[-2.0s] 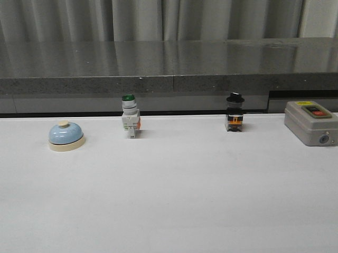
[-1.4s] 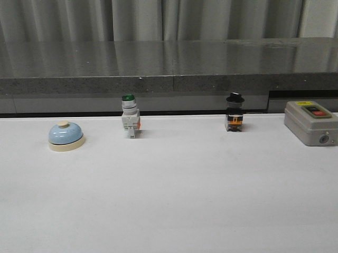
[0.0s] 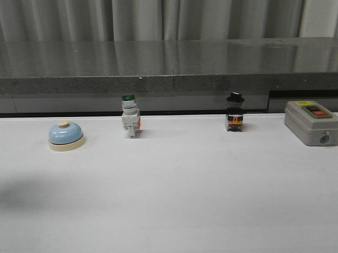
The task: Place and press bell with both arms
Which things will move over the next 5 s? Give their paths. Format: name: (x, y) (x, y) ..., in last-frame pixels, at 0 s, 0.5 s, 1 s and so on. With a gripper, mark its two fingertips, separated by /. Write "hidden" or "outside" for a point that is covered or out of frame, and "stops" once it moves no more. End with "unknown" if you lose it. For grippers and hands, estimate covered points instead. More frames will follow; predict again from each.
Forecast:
blue and cream bell: (66, 136) (66, 136) (66, 136) (63, 136) (91, 139) (119, 143) (132, 154) (134, 161) stops
robot's left gripper: outside (32, 107)/(68, 107) (55, 136)/(87, 137) (61, 142)/(84, 143) (84, 114)/(108, 116) (129, 149)/(154, 155) (129, 146)/(156, 152) (113, 74)/(114, 74) outside outside outside

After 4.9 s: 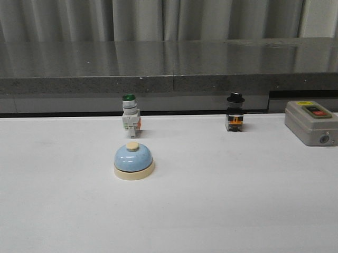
robot's right gripper: outside outside outside outside outside outside outside (216, 89)/(216, 89) (147, 124)/(147, 124) (136, 148)/(136, 148) (151, 112)/(151, 112)

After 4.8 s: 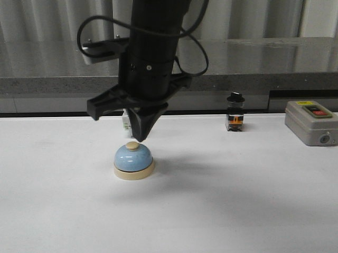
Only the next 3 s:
robot's right gripper: (139, 140)/(139, 140) (199, 104)/(199, 104) outside outside stops

